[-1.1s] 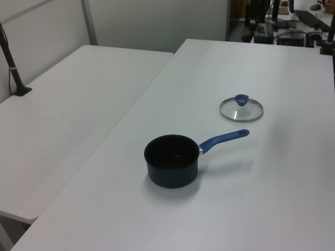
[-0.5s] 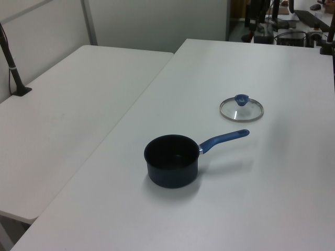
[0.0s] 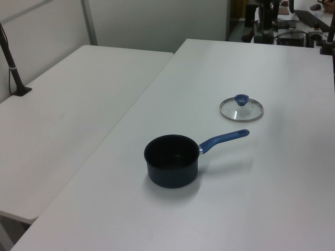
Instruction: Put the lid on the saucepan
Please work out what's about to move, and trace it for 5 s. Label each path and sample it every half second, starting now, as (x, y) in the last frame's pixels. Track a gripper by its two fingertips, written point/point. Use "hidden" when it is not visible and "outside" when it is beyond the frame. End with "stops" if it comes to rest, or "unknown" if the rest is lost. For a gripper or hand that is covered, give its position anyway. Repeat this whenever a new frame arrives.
glass lid with blue knob: (241, 108) (241, 108) (241, 108) (241, 108) (239, 104) (225, 91) (191, 101) (166, 142) (167, 150) (171, 151) (175, 152)
gripper: (262, 30)/(265, 40) (251, 68)/(249, 80) (248, 87)/(245, 99) (242, 97)/(239, 109) (239, 95)/(237, 104) (228, 73)/(225, 81) (193, 84)/(187, 91) (168, 129)/(159, 138) (167, 135)/(159, 144) (174, 136)/(165, 146) (179, 133)/(167, 149)

